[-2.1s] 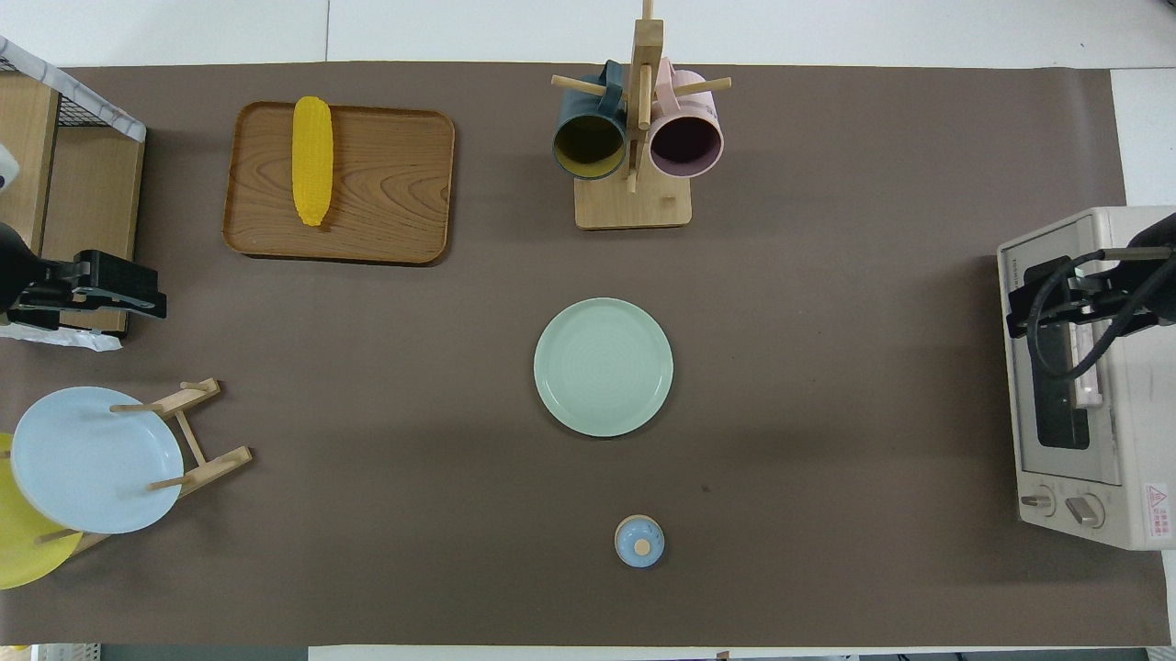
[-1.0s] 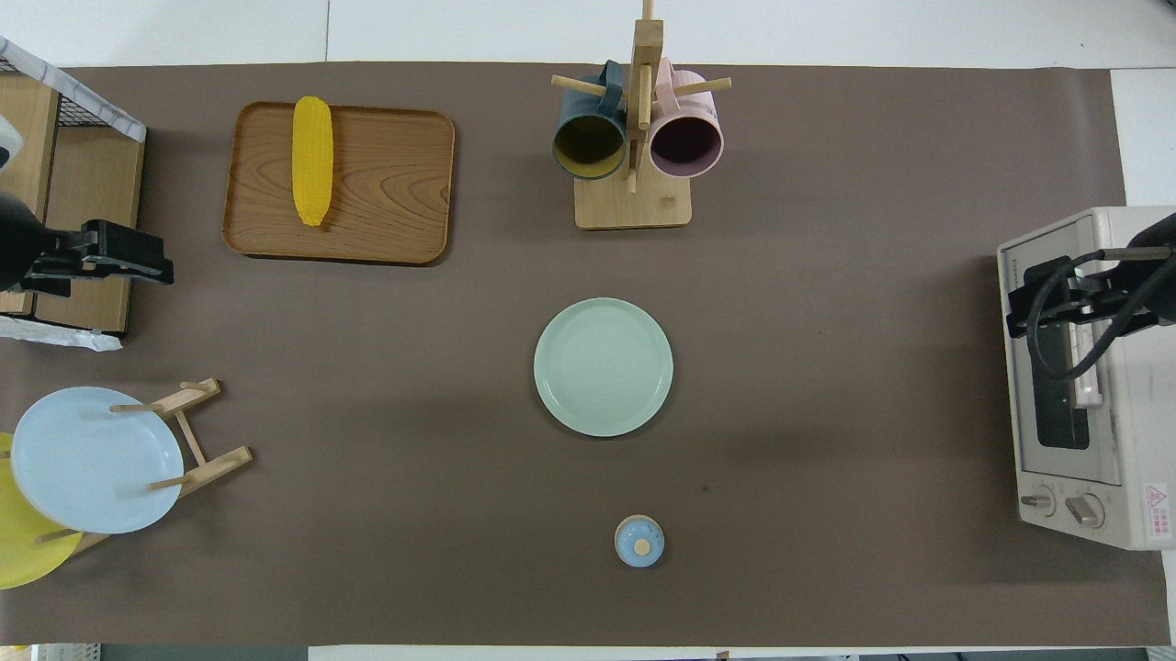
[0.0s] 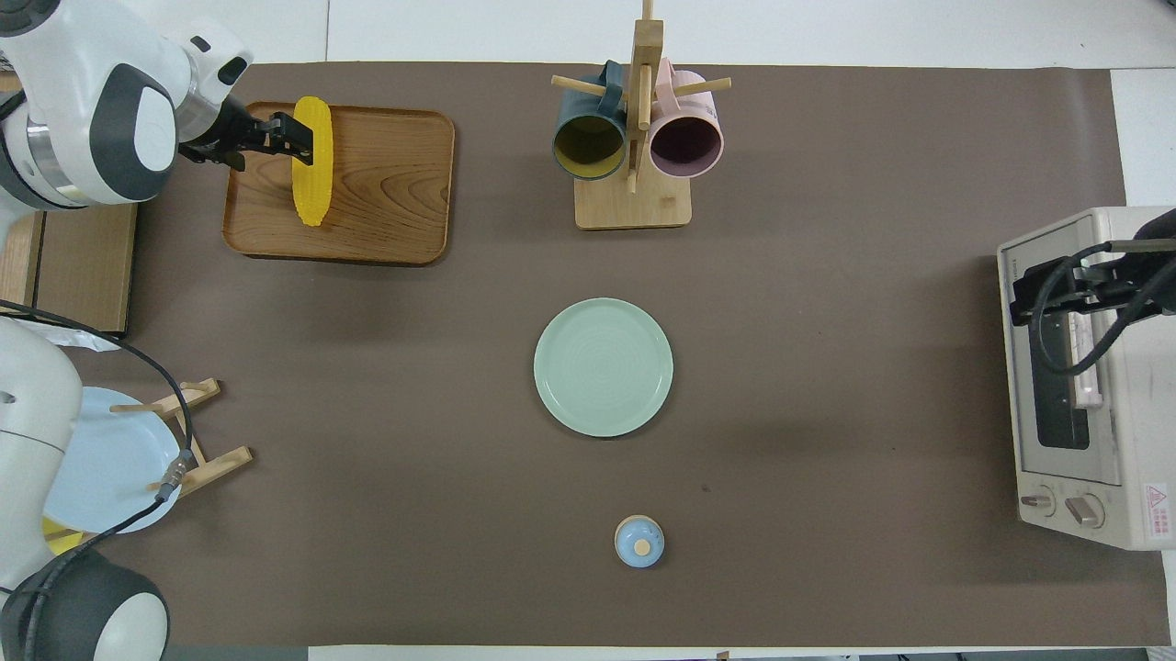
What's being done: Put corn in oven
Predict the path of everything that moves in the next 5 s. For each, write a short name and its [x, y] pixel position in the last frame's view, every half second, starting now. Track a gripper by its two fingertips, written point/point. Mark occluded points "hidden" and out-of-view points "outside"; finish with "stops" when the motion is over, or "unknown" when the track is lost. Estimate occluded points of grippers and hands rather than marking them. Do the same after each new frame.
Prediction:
yellow corn cob: [312, 160] [312, 160] [312, 160] [313, 161] [307, 146] [385, 212] [506, 315] [583, 365] [603, 377] stops
toaster oven door: [1060, 349] [1060, 349] [1060, 349] [1060, 349] [1060, 349] [1060, 349] [1038, 350] [1000, 353] [973, 356] [958, 359] [954, 360]
robot's left gripper: [306, 154]/[243, 160] [338, 153]/[278, 157] [340, 148]/[280, 151] [334, 152]/[295, 153] [324, 123]/[287, 131] [399, 188]/[356, 198] [537, 296]/[496, 300] [611, 346]/[571, 348] [624, 358]/[587, 359] [624, 360]/[587, 360] [623, 333]/[559, 337]
robot's right gripper: [1121, 312]/[1020, 314] [1106, 301]/[1017, 307] [1037, 316]/[1027, 318] [1059, 319]/[1059, 319] [1095, 336]/[1094, 336] [1094, 353]/[1093, 354] [1048, 354]/[1047, 354] [968, 352]/[967, 353] [910, 354]/[909, 354] [886, 360]/[885, 360] [876, 366]/[876, 366]

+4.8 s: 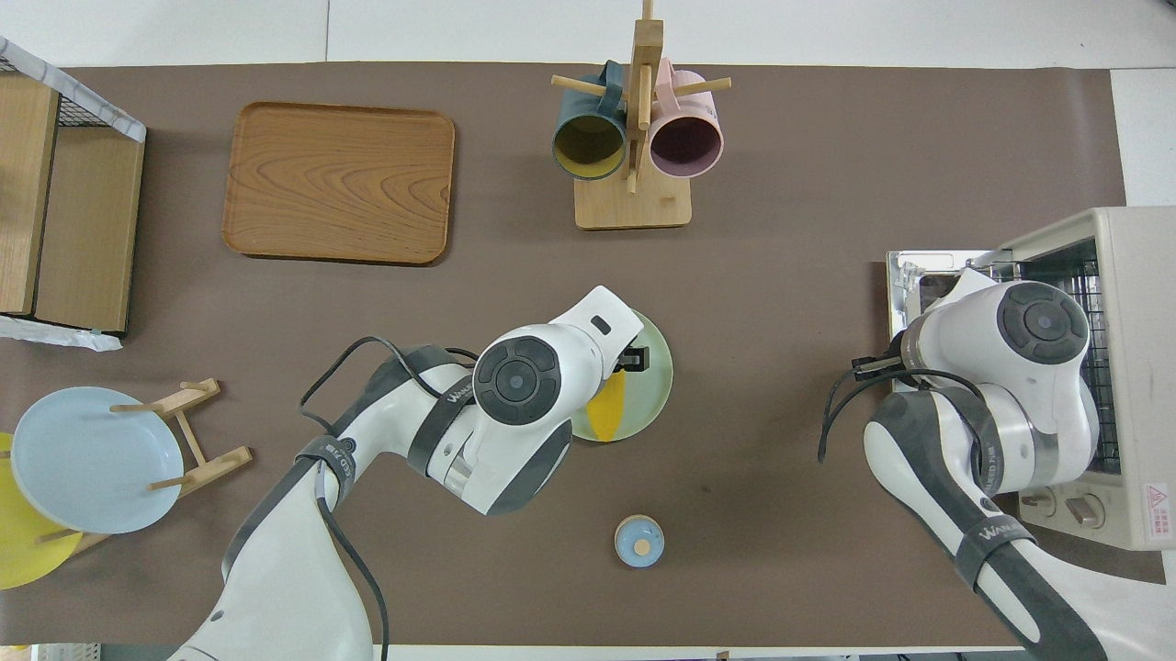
yellow corn cob: [603, 373] [601, 371] [601, 371] [601, 371] [601, 371] [601, 371] [601, 371] [621, 364] [678, 347] [778, 325] [909, 326]
pale green plate: [603, 371] [603, 371] [603, 371] [603, 371] [603, 371] [603, 371] [603, 371] [625, 365] [680, 348] [782, 328] [914, 332]
robot's left gripper: [628, 350]/[573, 351] [588, 291]/[521, 300] [470, 219]/[398, 238] [286, 164]/[209, 192] [224, 201]/[140, 218] [190, 242]/[97, 254] [189, 263]/[95, 275] [196, 288]/[102, 296] [193, 288]/[98, 296] [193, 291]/[96, 297] [172, 286]/[72, 294]
robot's right gripper: [880, 367]/[879, 367] [843, 354]/[842, 354] [807, 368]/[774, 368] [691, 404]/[640, 404] [573, 398]/[525, 400] [538, 386]/[510, 390] [548, 393]/[526, 397] [554, 396]/[550, 396] [601, 379]/[599, 380] [714, 322]/[712, 322] [812, 354]/[810, 355]

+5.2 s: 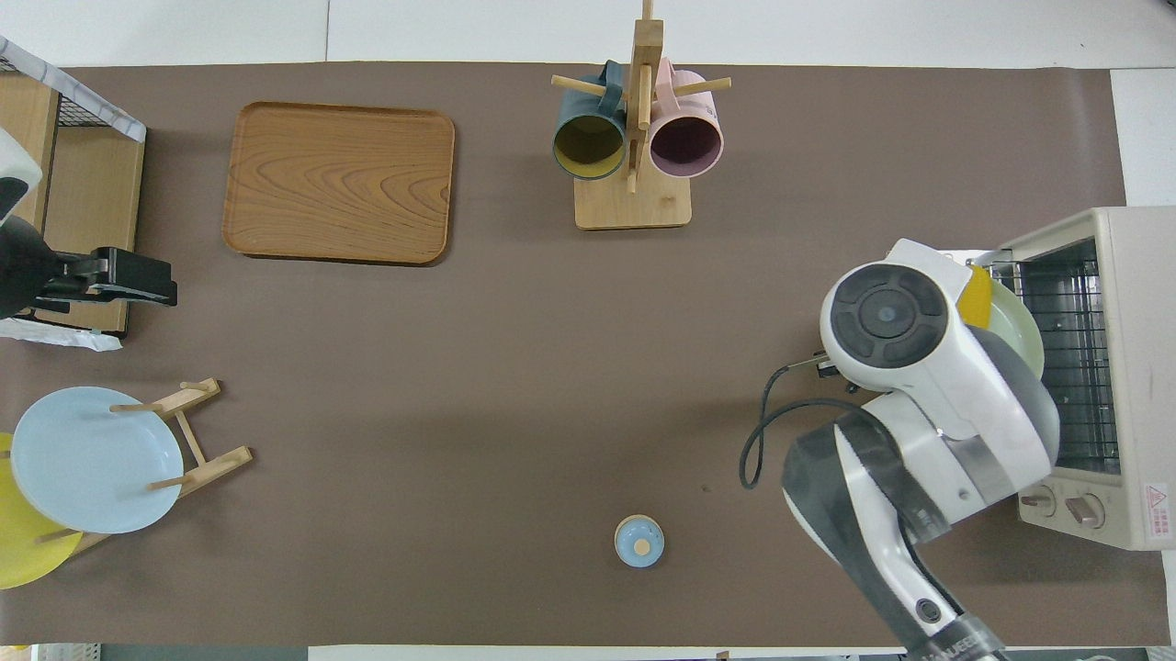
yellow corn cob: [965, 336] hidden hidden hidden hidden hidden hidden [1075, 375] stops
pale green plate: [970, 343] hidden hidden hidden [1067, 377] [1071, 378] hidden [1071, 378] stops
robot's right gripper: [877, 356]/[875, 356] [940, 369]/[938, 370] [956, 383]/[954, 383] [991, 387]/[989, 388] [1010, 388]/[1006, 389] [1015, 390]/[990, 395] [959, 375]/[936, 380] [850, 397]/[850, 397] [858, 415]/[858, 415] [876, 420]/[876, 420] [879, 425]/[879, 425]

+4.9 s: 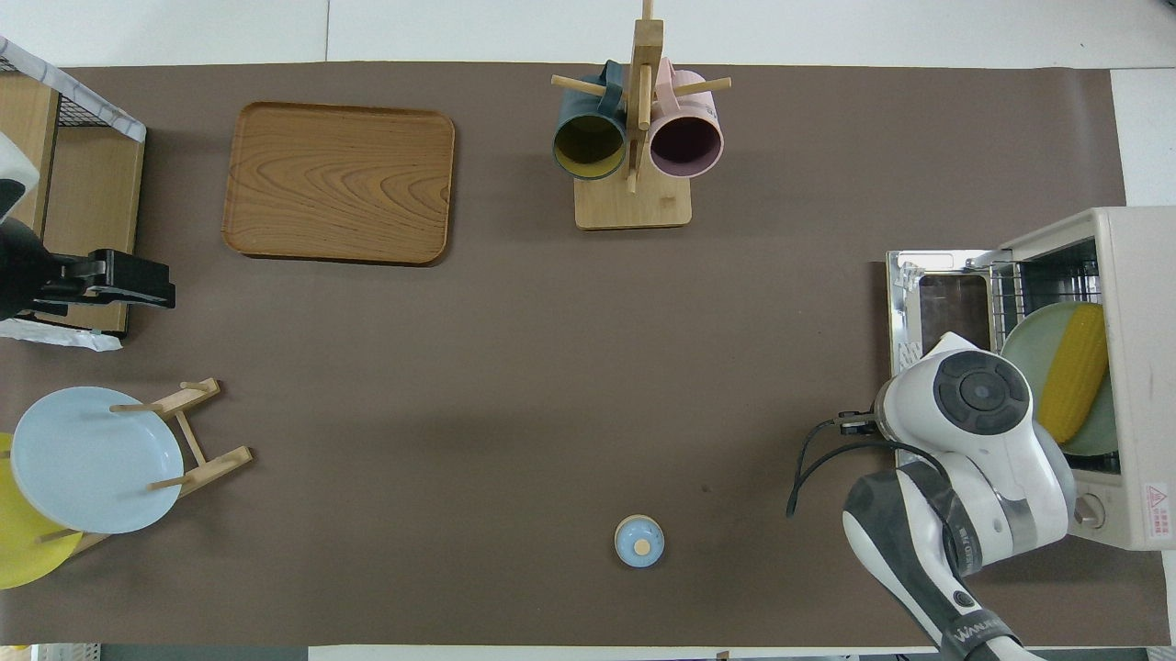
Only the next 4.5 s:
pale green plate: [1071, 378] [1075, 377] hidden hidden hidden hidden hidden hidden [1114, 376] [1114, 376]
toaster oven door: [954, 360] [956, 359] [976, 356] [1017, 352] [1050, 349] [1060, 349] stops
robot's right gripper: [878, 424]/[878, 424] [892, 426]/[890, 426] [932, 412]/[930, 412] [1017, 392]/[1012, 393] [1093, 396]/[1084, 399] [1105, 395]/[1094, 398] [1034, 350]/[1029, 351] [1030, 342]/[978, 354] [1069, 326]/[974, 344] [1078, 323]/[981, 337]

